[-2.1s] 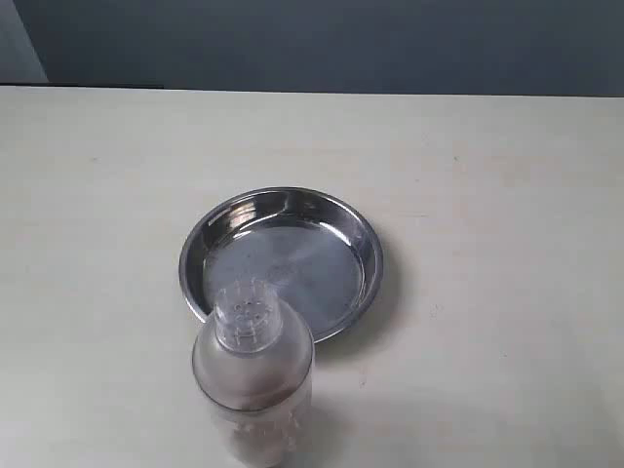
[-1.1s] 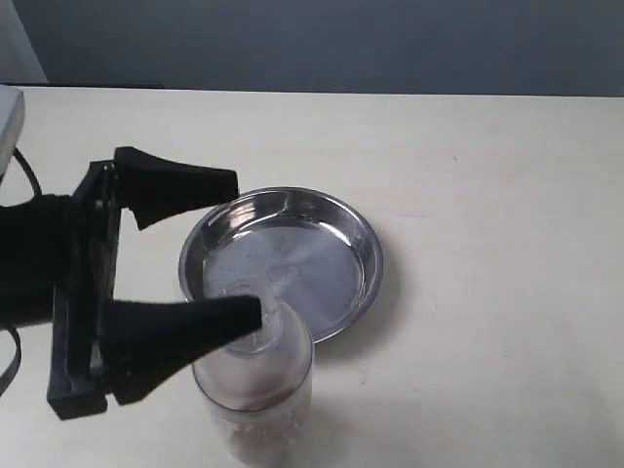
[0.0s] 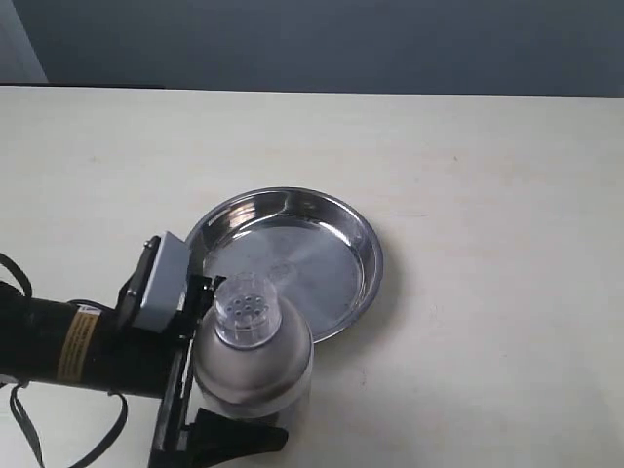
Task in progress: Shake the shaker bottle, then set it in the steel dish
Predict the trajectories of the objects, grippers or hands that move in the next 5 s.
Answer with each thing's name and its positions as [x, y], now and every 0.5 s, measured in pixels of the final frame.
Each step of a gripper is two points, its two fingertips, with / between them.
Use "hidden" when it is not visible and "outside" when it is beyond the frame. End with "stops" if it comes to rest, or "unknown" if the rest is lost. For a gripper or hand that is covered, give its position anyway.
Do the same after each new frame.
clear plastic shaker bottle: [254, 369] [256, 349] [253, 231] [249, 112] [252, 45] [267, 94] [263, 61] [263, 87] [265, 52] [278, 155] [320, 119]
robot's left gripper: [291, 323]/[289, 436] [287, 307]/[296, 409] [304, 315]/[318, 400] [306, 328]/[315, 417] [259, 86]/[320, 126] [268, 20]/[345, 44] [266, 117]/[335, 146] [253, 0]/[335, 24] [283, 115]/[354, 144] [264, 98]/[338, 129] [322, 120]/[391, 156]

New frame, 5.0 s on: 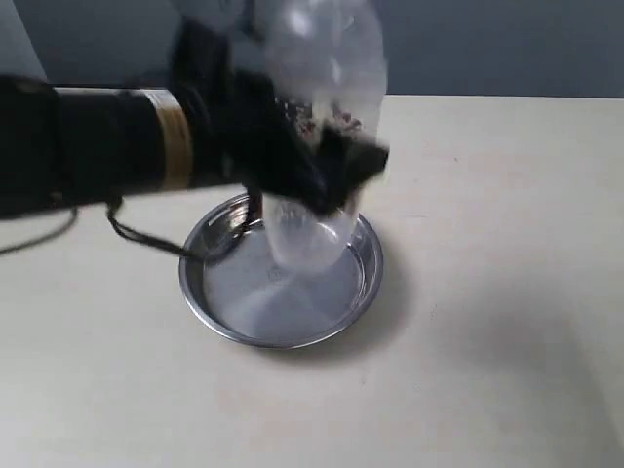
clear plastic shaker bottle: [320, 119] [345, 154] [320, 142] [295, 129] [313, 91] [342, 47] [340, 115] [333, 150] [335, 113] [339, 54] [335, 77]
robot's left gripper: [322, 120]/[391, 156] [342, 150]/[409, 192] [358, 35]/[440, 77] [274, 117]/[344, 146] [340, 147]/[410, 178] [346, 103]/[419, 143] [342, 62]/[421, 101] [336, 117]/[408, 157] [326, 51]/[404, 96] [337, 61]/[416, 103] [321, 135]/[391, 173]

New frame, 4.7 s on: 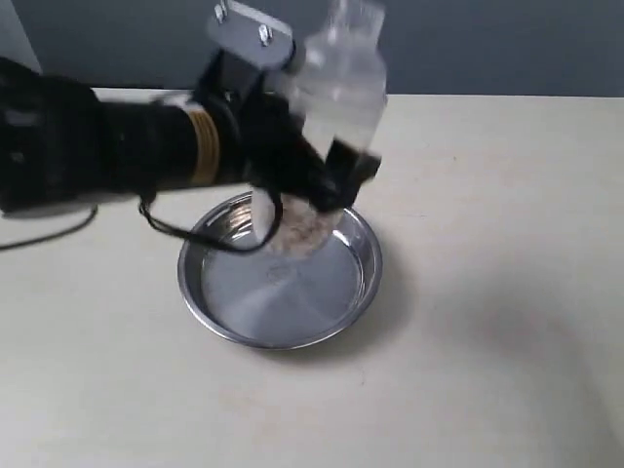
clear plastic shaker bottle: [326, 127] [341, 44] [328, 164] [342, 107] [359, 75] [344, 76] [345, 100] [353, 83] [360, 30] [352, 65] [346, 81]
robot's left gripper: [322, 107]/[395, 148] [340, 55]/[421, 93] [320, 148]/[389, 189] outside/[426, 36] [323, 131]/[394, 170] [328, 142]/[398, 180] [346, 77]/[424, 120] [352, 77]/[430, 120] [340, 146]/[408, 191] [339, 78]/[416, 127] [348, 61]/[429, 107]

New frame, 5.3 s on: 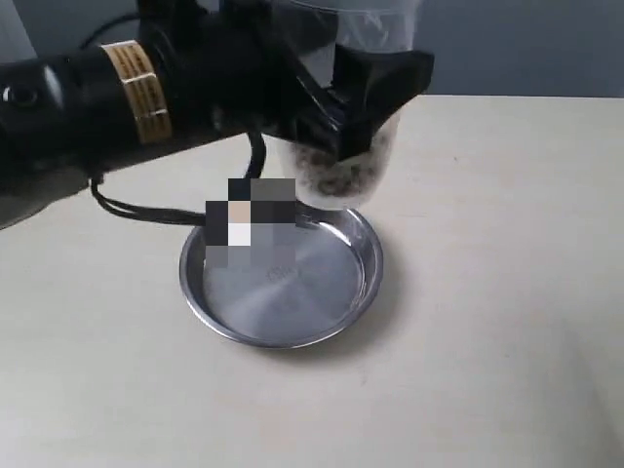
clear plastic shaker bottle: [349, 51] [344, 65] [337, 141] [349, 92] [341, 126] [339, 166] [338, 192] [311, 162] [274, 161] [260, 201] [276, 217]
robot's left gripper: [351, 46]/[435, 89] [341, 134]/[412, 178] [334, 144]/[402, 191] [323, 192]/[387, 234] [365, 8]/[453, 54] [371, 41]/[453, 95] [370, 18]/[457, 71] [347, 139]/[413, 186] [238, 138]/[302, 159] [257, 197]/[314, 220] [279, 202]/[332, 237]

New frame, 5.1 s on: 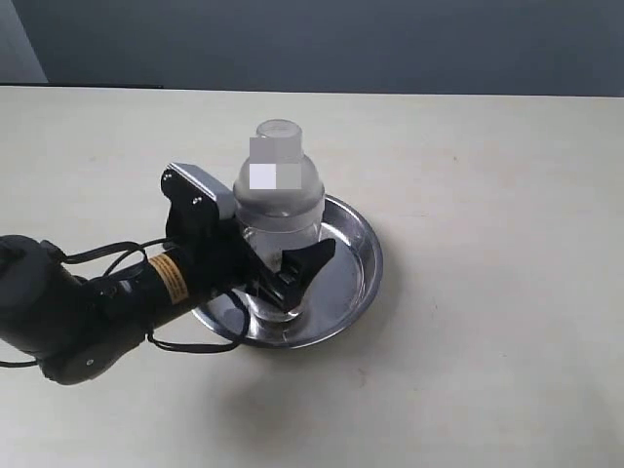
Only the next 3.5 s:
robot's left gripper: [276, 200]/[336, 241] [282, 181]/[346, 229] [256, 90]/[335, 144] [75, 58]/[78, 60] outside outside outside outside

